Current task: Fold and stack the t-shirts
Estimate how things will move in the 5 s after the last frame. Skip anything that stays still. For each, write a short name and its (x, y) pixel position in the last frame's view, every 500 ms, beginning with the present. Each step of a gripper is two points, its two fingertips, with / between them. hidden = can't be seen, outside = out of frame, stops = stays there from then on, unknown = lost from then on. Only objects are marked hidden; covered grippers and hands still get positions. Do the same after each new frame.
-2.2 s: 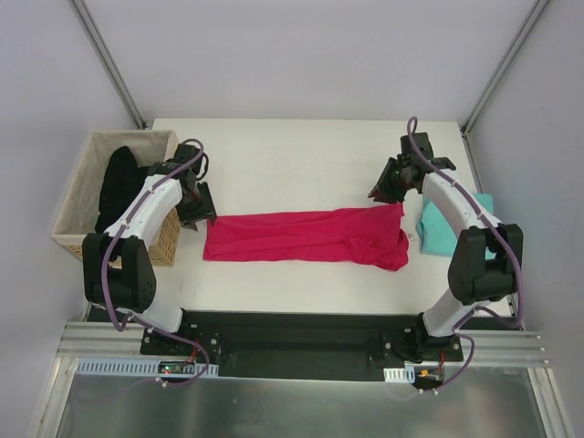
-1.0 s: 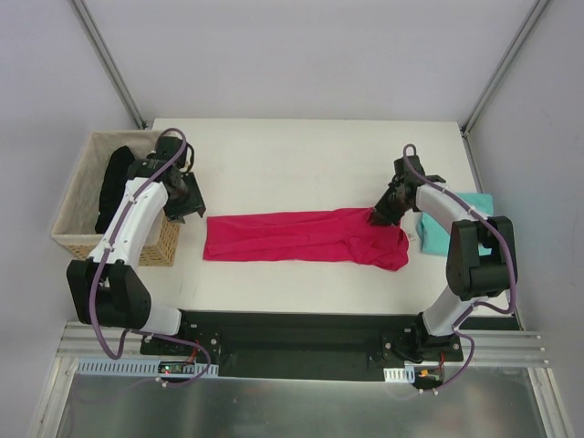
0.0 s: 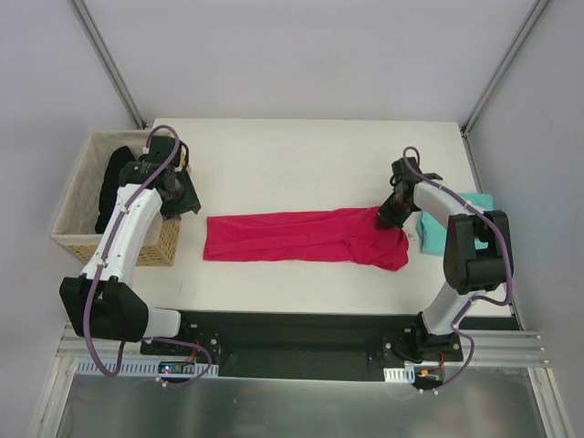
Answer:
crimson t-shirt: (309, 236) (309, 235) (312, 230) (314, 224) (313, 220) stops
robot's left gripper: (180, 216)/(194, 211) (175, 207)/(190, 201) (171, 202)/(186, 197) (170, 204)/(185, 199) (169, 203)/(184, 197) (168, 201)/(184, 196) (168, 200)/(184, 194) (185, 222)/(200, 217) (197, 232)/(211, 228) (203, 226)/(216, 222) (210, 231)/(222, 227)
robot's right gripper: (379, 228)/(379, 228) (385, 224)/(385, 224) (386, 220)/(386, 220) (384, 199)/(384, 199) (376, 188)/(376, 188) (366, 180)/(366, 180) (375, 182)/(381, 182) (392, 145)/(400, 147) (386, 149)/(393, 150) stops

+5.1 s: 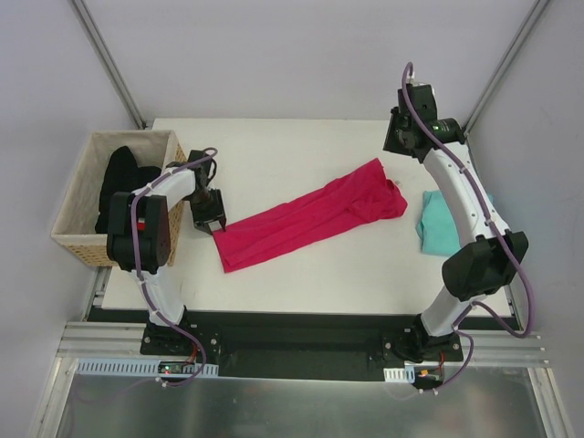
crimson t-shirt: (311, 216) (311, 216) (311, 216) (311, 215) (311, 214) (311, 214) (309, 214) (306, 214) (302, 214) (299, 214) (296, 214)
robot's left gripper: (212, 232)/(224, 229) (218, 230)/(219, 230) (217, 228)/(218, 228) (217, 226)/(218, 225) (217, 222)/(218, 222) (216, 223)/(217, 222) (213, 221)/(214, 221) (210, 222)/(211, 221) (208, 224)/(209, 223) (207, 224)/(208, 224) (198, 227)/(216, 222)
robot's right gripper: (389, 146)/(397, 147) (395, 143)/(403, 145) (394, 145)/(402, 146) (388, 193)/(388, 193) (384, 207)/(384, 207) (386, 215)/(386, 215) (388, 216)/(388, 216) (387, 212)/(387, 212) (386, 206)/(386, 206) (381, 204)/(381, 204) (380, 201)/(380, 201)

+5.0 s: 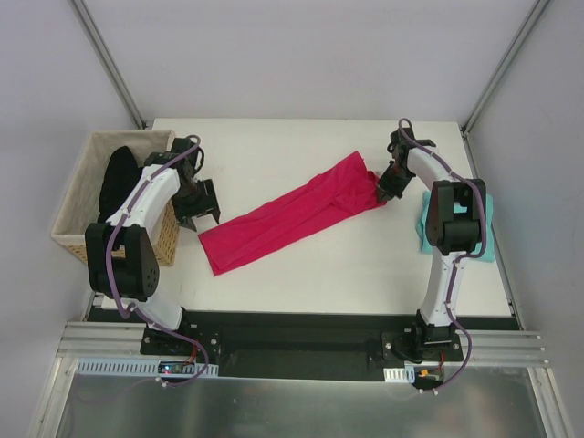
robot's left gripper: (196, 228)/(217, 222) (189, 229)/(217, 220) (184, 227)/(213, 218) (181, 231)/(211, 222) (179, 235)/(210, 225) (188, 230)/(217, 222) (189, 224)/(218, 215) (189, 223)/(217, 215) (187, 223)/(216, 214) (186, 221)/(215, 213) (178, 209)/(209, 199)
robot's right gripper: (380, 202)/(380, 202) (378, 200)/(378, 200) (376, 187)/(376, 187) (368, 178)/(368, 178) (366, 172)/(373, 174) (354, 143)/(366, 144) (314, 203)/(315, 203) (287, 234)/(289, 234) (277, 247)/(278, 246) stops

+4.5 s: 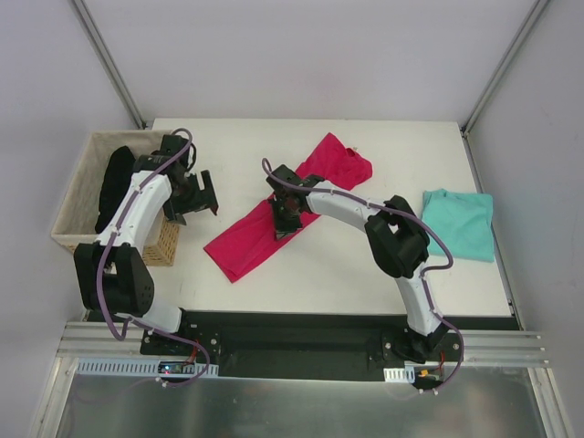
crimson t-shirt: (290, 207) (290, 207) (290, 207) (290, 207) (290, 207) (295, 210) (300, 213) (305, 216) (309, 217) stops
robot's left gripper: (186, 221)/(215, 213) (178, 209)/(209, 199) (176, 208)/(208, 198) (171, 209)/(203, 199) (168, 207)/(200, 197) (167, 206)/(199, 196) (166, 206)/(199, 196) (166, 204)/(199, 195) (167, 204)/(199, 195) (170, 209)/(202, 200) (173, 215)/(204, 206)
robot's right gripper: (276, 240)/(276, 240) (277, 243)/(277, 243) (276, 242)/(276, 242) (276, 245)/(276, 245) (279, 245)/(279, 245) (288, 246)/(288, 246) (299, 249)/(299, 249) (312, 252)/(312, 252) (319, 245)/(321, 245) (338, 204)/(338, 204) (366, 178)/(367, 178)

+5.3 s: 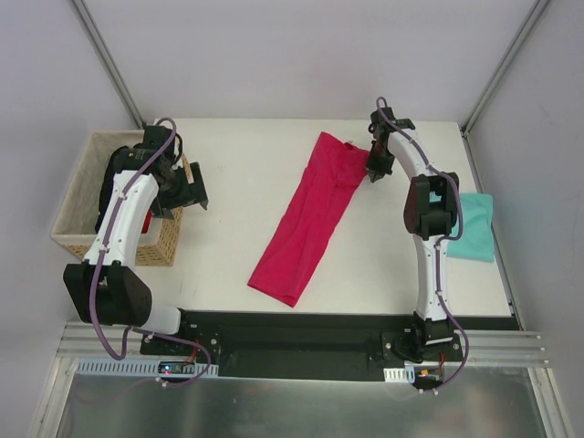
robot's left gripper: (174, 216)/(205, 207) (190, 222)/(218, 213) (221, 242)/(240, 239) (236, 256)/(248, 254) (246, 266)/(258, 265) (253, 268)/(255, 268) (253, 268)/(259, 268) (252, 268)/(258, 268) (249, 267)/(255, 266) (244, 263)/(250, 262) (247, 258)/(253, 257)
robot's right gripper: (373, 181)/(373, 181) (365, 177)/(370, 179) (361, 173)/(366, 174) stops

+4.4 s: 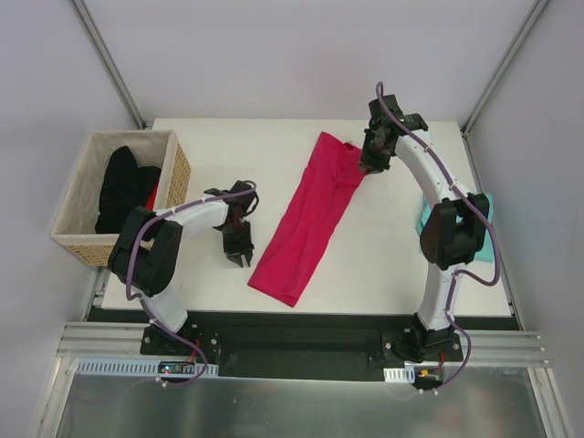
robot's left gripper: (243, 265)/(249, 264) (247, 258)/(252, 257) (251, 263)/(256, 262) (256, 264)/(261, 263) (259, 263)/(260, 263) (259, 263)/(260, 263) stops

